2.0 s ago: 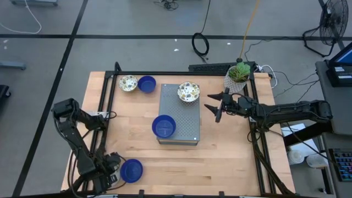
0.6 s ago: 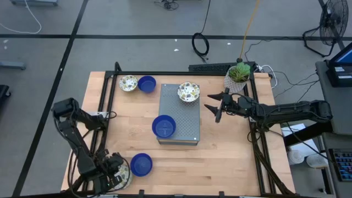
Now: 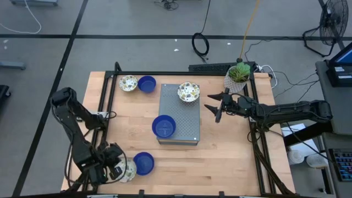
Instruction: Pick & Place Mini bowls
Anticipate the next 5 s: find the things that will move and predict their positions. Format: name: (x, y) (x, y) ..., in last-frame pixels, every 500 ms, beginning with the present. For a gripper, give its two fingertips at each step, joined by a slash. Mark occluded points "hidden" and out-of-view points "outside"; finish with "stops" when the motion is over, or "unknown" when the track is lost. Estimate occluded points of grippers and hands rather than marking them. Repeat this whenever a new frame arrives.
yellow bowl with speckled interior: (124, 170) (142, 161) (168, 140) (180, 104) (175, 75) (158, 67) (159, 70) (161, 72) (164, 73) (168, 72) (173, 75)
robot's left gripper: (121, 161)/(121, 161) (142, 148)/(142, 149) (163, 128)/(163, 128) (177, 85)/(177, 85) (167, 62)/(167, 63) (141, 61)/(141, 61) (152, 67)/(152, 67) (152, 67)/(152, 68) (153, 69)/(153, 69) (156, 74)/(159, 78) (159, 80)/(164, 87)
robot's right gripper: (205, 104)/(208, 96) (205, 103)/(208, 95) (204, 107)/(206, 98) (205, 114)/(204, 105) (203, 108)/(205, 98) (199, 98)/(203, 89) (174, 88)/(179, 79) (166, 80)/(172, 72) (169, 72)/(171, 69) (171, 69)/(172, 69) (178, 68)/(178, 68)

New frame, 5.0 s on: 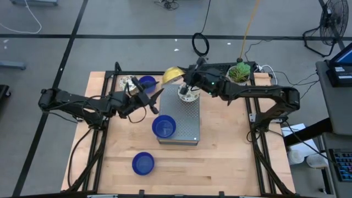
yellow bowl with speckled interior: (173, 75) (179, 64) (184, 70) (187, 78) (188, 84) (190, 90) stops
robot's right gripper: (178, 68)/(178, 68) (183, 56)/(183, 55) (183, 66)/(183, 65) (188, 75)/(188, 75) (191, 85)/(191, 84) (191, 87)/(191, 86) (189, 83)/(190, 80) (190, 76)/(192, 72) (187, 86)/(188, 82) (177, 92)/(177, 91) (175, 93)/(175, 93)

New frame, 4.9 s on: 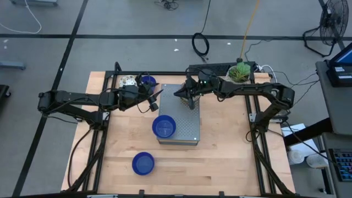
robot's left gripper: (160, 83)/(163, 89) (160, 83)/(163, 89) (160, 83)/(163, 89) (159, 85)/(162, 91) (160, 111)/(160, 119) (141, 143)/(142, 150) (135, 158)/(137, 164) (133, 157)/(136, 162) (129, 163)/(135, 165) stops
robot's right gripper: (175, 94)/(175, 94) (176, 92)/(176, 92) (190, 89)/(190, 89) (206, 89)/(206, 89) (209, 89)/(209, 89) (209, 90)/(209, 90) (206, 95)/(206, 95) (203, 99)/(203, 99) stops

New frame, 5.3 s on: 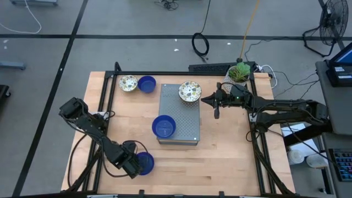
blue plastic bowl: (143, 163) (144, 160) (145, 158) (144, 156) (142, 153) (142, 138) (145, 123) (148, 123) (150, 115) (151, 104) (153, 100)
robot's left gripper: (132, 161)/(134, 161) (133, 158)/(134, 158) (137, 153)/(137, 153) (135, 153)/(135, 154) (135, 149)/(135, 149) (136, 133)/(136, 133) (141, 115)/(142, 115) (146, 109)/(146, 110) (145, 100)/(146, 101) (146, 93)/(146, 93) (148, 86)/(148, 86)
robot's right gripper: (201, 99)/(201, 99) (201, 99)/(201, 99) (201, 99)/(201, 99) (201, 99)/(201, 99) (201, 99)/(201, 99) (201, 99)/(201, 99) (201, 99)/(201, 99) (201, 99)/(201, 99) (204, 96)/(204, 96) (212, 94)/(212, 94) (214, 93)/(214, 93)

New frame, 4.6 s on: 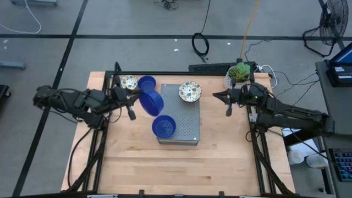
blue plastic bowl: (151, 102) (153, 100) (158, 101) (162, 102) (162, 108) (162, 116) (162, 120) (162, 123) (163, 126) stops
robot's left gripper: (146, 89)/(146, 90) (148, 85)/(149, 86) (162, 85)/(162, 86) (165, 89)/(165, 89) (162, 98)/(162, 98) (164, 103)/(164, 103) (164, 113)/(164, 113) (165, 115)/(165, 116) (167, 115)/(167, 115) (168, 111)/(167, 115) (169, 108)/(168, 114)

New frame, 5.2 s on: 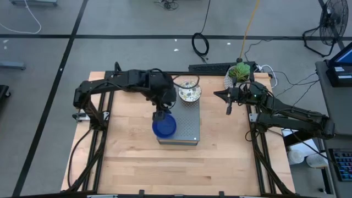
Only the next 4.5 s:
white speckled bowl: hidden (128, 83) (128, 83) (128, 83) (128, 83) (128, 83) (128, 83) (128, 83) (128, 84) (129, 93)
robot's left gripper: (172, 105)/(171, 112) (174, 117)/(173, 120) (173, 108)/(173, 108) (153, 83)/(153, 84) (133, 71)/(134, 71) (122, 75)/(124, 75) (125, 82)/(131, 83) (129, 88)/(135, 91) (131, 93)/(136, 96) (132, 102)/(136, 106)

